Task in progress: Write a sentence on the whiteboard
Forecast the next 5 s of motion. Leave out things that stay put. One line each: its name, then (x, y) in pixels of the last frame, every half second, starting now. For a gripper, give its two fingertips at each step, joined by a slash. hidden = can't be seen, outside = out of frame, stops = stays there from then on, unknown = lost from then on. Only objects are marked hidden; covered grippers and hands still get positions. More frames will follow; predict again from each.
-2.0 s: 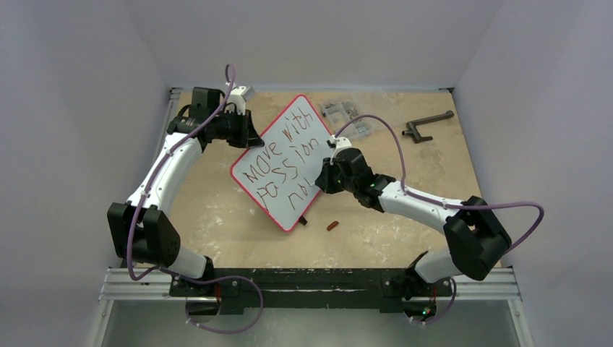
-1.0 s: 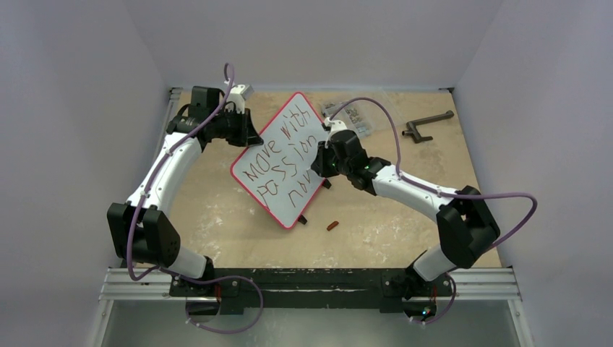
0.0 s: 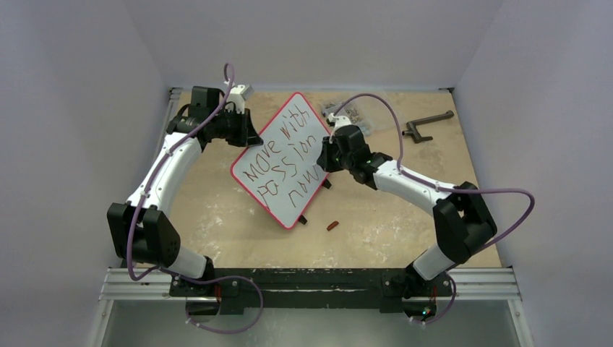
red-framed whiteboard: (288, 161) (288, 161) (286, 163) (285, 165) (282, 169) stops
white marker: hidden hidden (347, 152) (349, 158) (350, 162) (351, 164) (351, 164) (355, 163) hidden (400, 134) (406, 134)
robot's left gripper: (260, 141)/(261, 141) (260, 141)/(261, 141) (260, 143)/(261, 143) (257, 148)/(258, 148) (251, 154)/(253, 154) (244, 157)/(249, 158) (239, 159)/(247, 161) (235, 153)/(248, 157) (278, 175)/(287, 185) (317, 204)/(324, 215) (334, 215)/(342, 225)
robot's right gripper: (318, 161)/(320, 161) (318, 157)/(320, 156) (339, 146)/(341, 146) (343, 157)/(345, 156) (346, 160)/(348, 160) (347, 160)/(349, 160) (347, 162)/(349, 162) (350, 163)/(352, 162) (359, 151)/(361, 151) (380, 132)/(382, 133) (408, 128)/(411, 129)

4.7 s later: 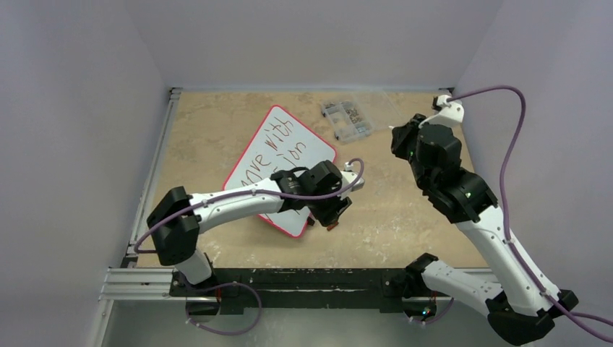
white marker: (400, 134) (411, 133) (420, 132) (420, 132) (417, 132) (415, 131) (415, 130) (414, 129) (382, 130) (347, 136) (330, 143)
red marker cap: (332, 226) hidden hidden hidden hidden hidden hidden (320, 183) (316, 151) (310, 130) (299, 138)
robot's left gripper: (329, 210)/(336, 221) (332, 219)/(341, 230) (336, 223)/(339, 227) (335, 222)/(339, 227) (334, 220)/(338, 227) (332, 221)/(336, 227) (334, 225)/(334, 226) (328, 176)/(329, 177) (319, 128)/(320, 128) (310, 126)/(311, 125) (293, 141)/(294, 139)
robot's right gripper: (397, 129)/(399, 129) (415, 127)/(418, 128) (419, 126)/(421, 127) (419, 126)/(421, 126) (416, 125)/(418, 126) (413, 125)/(415, 126) (413, 125)/(415, 126) (416, 123)/(418, 124) (387, 123)/(389, 123) (334, 138)/(336, 137) (319, 142)/(322, 141)

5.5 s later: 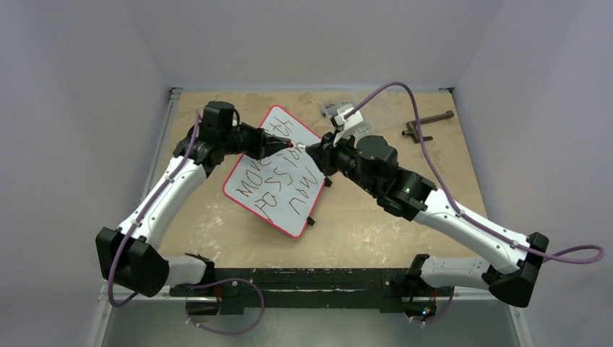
white marker: (313, 150) (309, 150) (307, 150) (305, 150) (304, 148) (303, 148) (300, 148) (294, 146) (288, 141) (282, 133) (275, 126)
red marker cap: (289, 146) (287, 146) (286, 146) (286, 145) (286, 145) (285, 145) (284, 144) (280, 143) (275, 137) (268, 129) (260, 120)
robot's left gripper: (289, 143)/(289, 141) (286, 145)/(286, 143) (286, 143)/(286, 141) (286, 143)/(286, 141) (286, 143)/(287, 141) (287, 143)/(287, 141) (285, 143)/(285, 141) (280, 141)/(280, 139) (277, 141)/(277, 139) (274, 135)/(274, 134) (263, 119)/(263, 118)
robot's right gripper: (308, 147)/(311, 146) (302, 148)/(304, 147) (300, 149)/(302, 147) (300, 148)/(302, 147) (299, 146)/(301, 144) (298, 145)/(300, 144) (295, 145)/(298, 144) (287, 143)/(289, 142) (282, 144)/(285, 142) (278, 138)/(280, 137) (265, 124)/(267, 124)

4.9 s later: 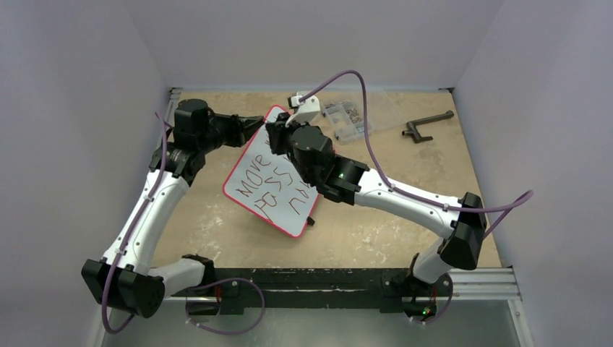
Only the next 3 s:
white marker: (276, 127) (274, 125) (274, 125) hidden (363, 248) hidden hidden
red marker cap: (262, 121) (258, 120) (258, 120) hidden (364, 262) (391, 262) (403, 262)
robot's left gripper: (265, 122)/(265, 120) (258, 114)/(257, 112) (266, 121)/(266, 119) (282, 123)/(282, 123) (287, 128)/(287, 127) (260, 159)/(277, 141) (200, 160)/(233, 158)
robot's right gripper: (266, 126)/(269, 125) (261, 119)/(263, 119) (264, 132)/(278, 136) (273, 142)/(302, 144) (316, 150)/(347, 152) (323, 166)/(355, 167) (336, 163)/(366, 163)

